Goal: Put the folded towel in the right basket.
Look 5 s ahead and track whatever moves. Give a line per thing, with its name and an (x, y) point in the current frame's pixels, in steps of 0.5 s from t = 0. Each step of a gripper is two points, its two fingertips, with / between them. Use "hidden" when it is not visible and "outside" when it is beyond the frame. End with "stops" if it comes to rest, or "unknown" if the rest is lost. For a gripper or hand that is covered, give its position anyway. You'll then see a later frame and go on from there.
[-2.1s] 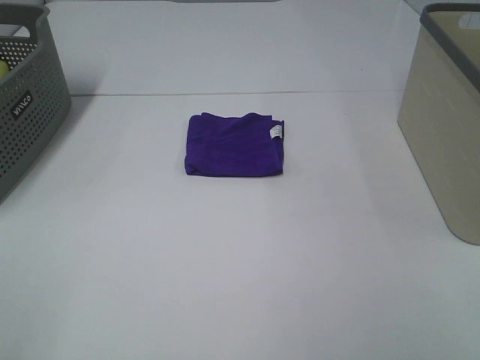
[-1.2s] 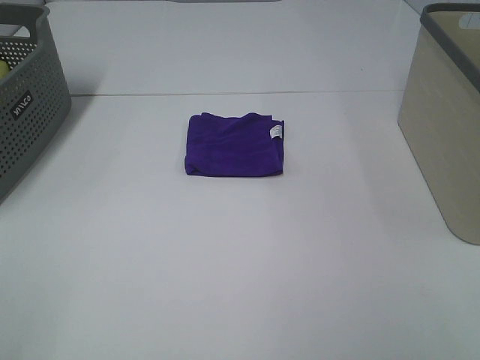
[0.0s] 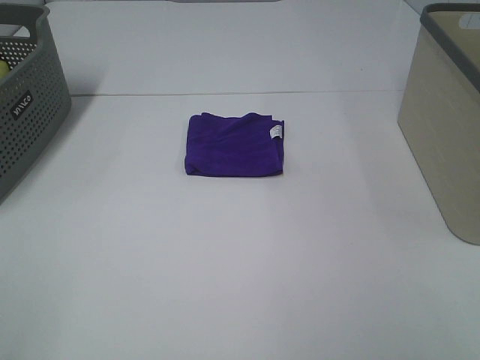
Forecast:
folded purple towel: (235, 146) (235, 146) (235, 146) (235, 146) (235, 146) (235, 146) (235, 146) (235, 146) (235, 146) (218, 147) (206, 140)
black robot gripper: outside outside outside outside outside (347, 49)/(421, 72) (314, 77)/(375, 100) (271, 112)/(319, 134) (260, 130)/(305, 149) (238, 144)/(269, 153) (214, 158)/(228, 158)

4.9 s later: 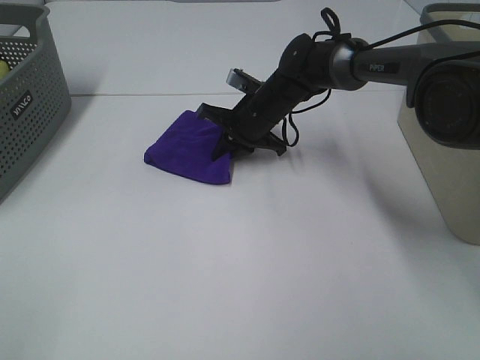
folded purple towel: (197, 148) (263, 87) (328, 27) hidden hidden hidden hidden hidden hidden hidden hidden

